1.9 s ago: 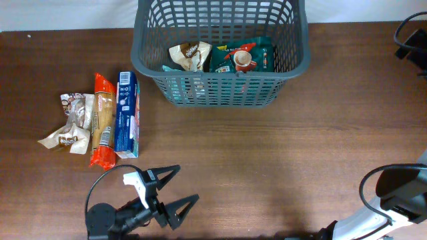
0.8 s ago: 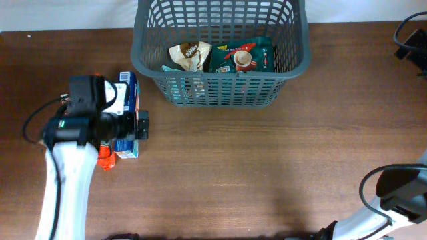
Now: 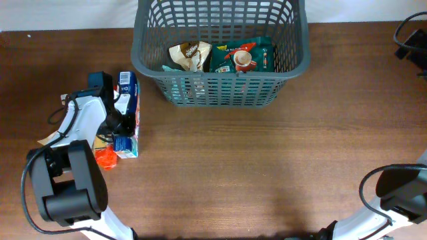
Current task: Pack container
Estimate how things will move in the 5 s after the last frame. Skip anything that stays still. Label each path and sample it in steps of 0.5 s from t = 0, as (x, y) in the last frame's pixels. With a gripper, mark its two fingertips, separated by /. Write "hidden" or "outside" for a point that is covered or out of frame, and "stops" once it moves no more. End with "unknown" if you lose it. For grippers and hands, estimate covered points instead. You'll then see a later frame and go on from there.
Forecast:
blue tissue multipack: (127, 115) (102, 55) (87, 45) (99, 67) (117, 97) (127, 103) (129, 104) (130, 104) (132, 105) (108, 55) (137, 23)
orange spaghetti packet: (105, 121) (91, 75) (82, 68) (91, 86) (105, 109) (107, 111) stops
robot's left gripper: (124, 133)/(133, 133) (101, 81)/(105, 81) (76, 57)/(82, 57) (107, 102)/(111, 102) (114, 116)/(119, 116) (112, 116)/(129, 117) (120, 113)/(134, 116) (121, 107)/(140, 111) (136, 116)/(138, 116) (110, 75)/(114, 76) (114, 17)/(118, 22)

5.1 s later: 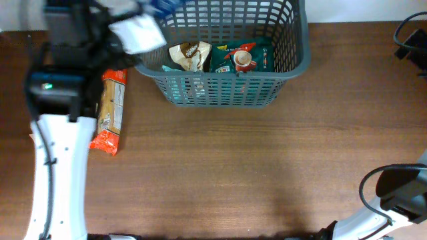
blue tissue multipack: (145, 19) (218, 28) (213, 35) (211, 39) stops
orange spaghetti packet: (110, 110) (110, 110) (110, 110) (110, 110) (110, 110) (110, 110) (111, 110) (99, 86) (79, 44) (184, 22) (227, 31)
robot's left gripper: (139, 18)/(142, 25) (198, 25)/(198, 30) (201, 15)/(203, 37) outside/(184, 25) (66, 41)/(94, 56) (93, 110)/(116, 110) (105, 116)/(127, 116) (114, 116)/(115, 116) (81, 50)/(83, 50) (160, 1)/(161, 4) (213, 19)/(213, 21)

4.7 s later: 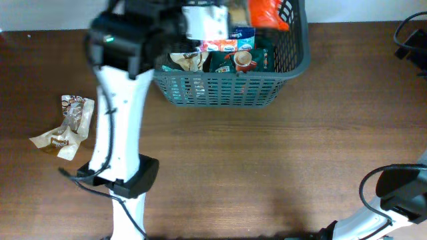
orange spaghetti packet: (225, 13) (228, 42) (223, 58) stops
crumpled beige pouch: (68, 128) (68, 128) (68, 128) (68, 128) (68, 128) (67, 128) (66, 129) (67, 115) (68, 80) (118, 40) (193, 36)
robot's left gripper: (202, 13)/(203, 16) (214, 40)/(213, 42) (206, 23)/(211, 53) outside/(132, 15) (53, 67)/(83, 73) (66, 105)/(90, 106) (68, 119)/(87, 118) (82, 121)/(87, 121) (75, 74)/(75, 74) outside (220, 23)/(220, 23)

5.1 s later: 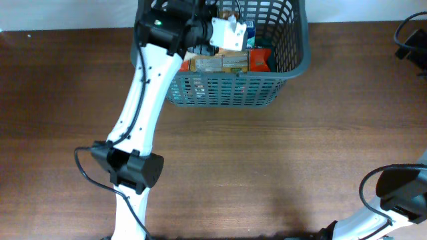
crumpled beige pouch: (208, 37) (204, 62) stops
robot's left gripper: (220, 30)/(220, 30) (216, 44)/(215, 73) outside/(205, 20) (49, 30)/(99, 31) (20, 52)/(70, 45) (20, 52)/(70, 45) (21, 52)/(70, 45) (21, 52)/(70, 45) (21, 52)/(70, 45) (21, 52)/(70, 45) (26, 56)/(74, 50)
robot's right gripper: (399, 52)/outside (399, 52)/outside (399, 52)/outside (399, 52)/outside (399, 52)/outside (400, 49)/outside (396, 53)/outside (370, 122)/(409, 137) (337, 141)/(367, 155) (327, 143)/(357, 155) (327, 143)/(357, 155)

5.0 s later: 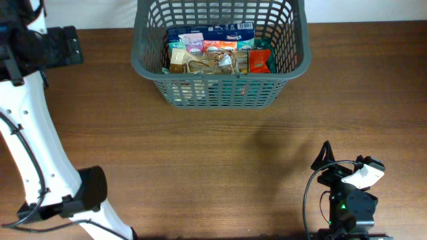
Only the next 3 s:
robot's left gripper: (26, 56)/(74, 50) (68, 136)/(115, 135) (89, 132)/(135, 135) (115, 145)/(152, 147) (119, 147)/(155, 150) stops

